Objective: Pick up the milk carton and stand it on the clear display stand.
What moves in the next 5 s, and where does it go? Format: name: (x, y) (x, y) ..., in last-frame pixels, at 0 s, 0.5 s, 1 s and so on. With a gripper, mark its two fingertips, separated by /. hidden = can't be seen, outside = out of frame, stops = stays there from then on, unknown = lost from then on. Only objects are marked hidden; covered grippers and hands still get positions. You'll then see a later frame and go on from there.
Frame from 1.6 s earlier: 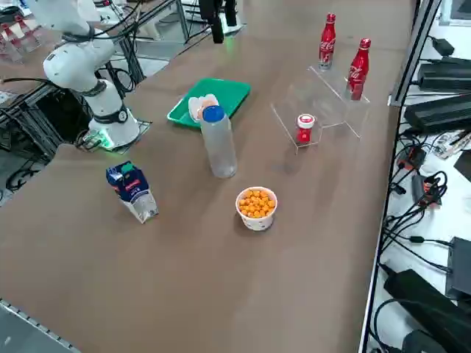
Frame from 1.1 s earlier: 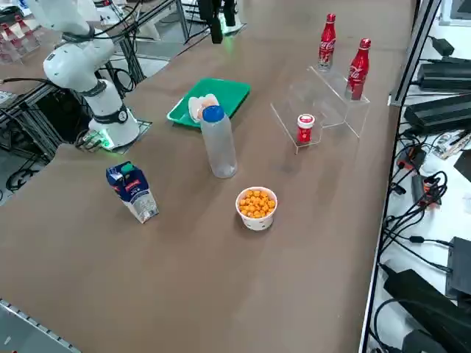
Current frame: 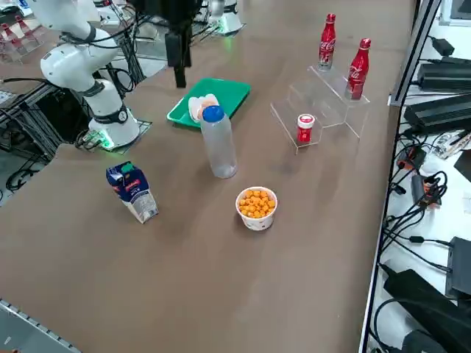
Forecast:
gripper: (181, 87)/(187, 67) (165, 123)/(162, 100) (147, 141)/(138, 120) (139, 161)/(128, 141) (135, 167)/(122, 148) (132, 173)/(117, 155) (135, 176)/(119, 160) (135, 178)/(119, 162) (133, 185)/(118, 168) (131, 190)/(117, 174) (128, 190)/(119, 179)

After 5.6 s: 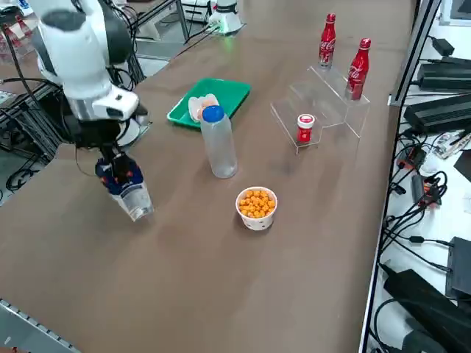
blue and white milk carton: (124, 186) (147, 153) (170, 119) (195, 95) (224, 80) (253, 65) (272, 60) (288, 58) (304, 57) (306, 63) (307, 68)
gripper: (122, 183)/(116, 174) (135, 148)/(129, 139) (164, 112)/(159, 103) (193, 86)/(189, 76) (222, 62)/(219, 53) (250, 53)/(246, 46) (279, 50)/(274, 43) (295, 46)/(290, 40) (304, 49)/(299, 42) (307, 57)/(303, 51) (307, 61)/(302, 54)

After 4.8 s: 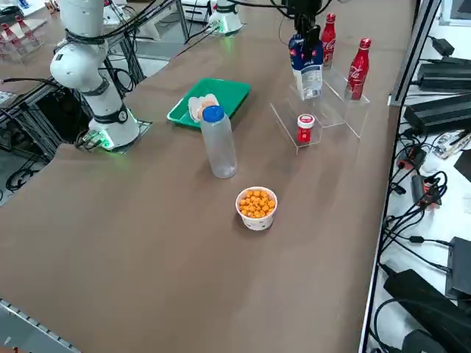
blue and white milk carton: (307, 66) (308, 69) (308, 73) (311, 74) (314, 76) stops
gripper: (307, 59)/(303, 52) (307, 64)/(303, 58) (309, 68)/(304, 61) (311, 71)/(306, 64) (315, 71)/(307, 60) (320, 69)/(310, 55) (325, 67)/(315, 54) (332, 60)/(322, 47) (337, 52)/(329, 39) (334, 40)/(330, 29) (302, 18)/(307, 7)

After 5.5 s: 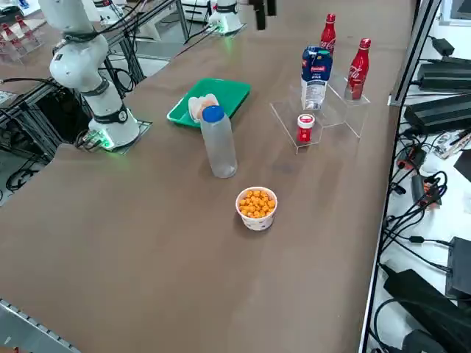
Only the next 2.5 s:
gripper: (263, 28)/(274, 15) (224, 42)/(240, 26) (203, 47)/(221, 30) (203, 47)/(221, 31) (209, 50)/(222, 33) (219, 47)/(230, 31)

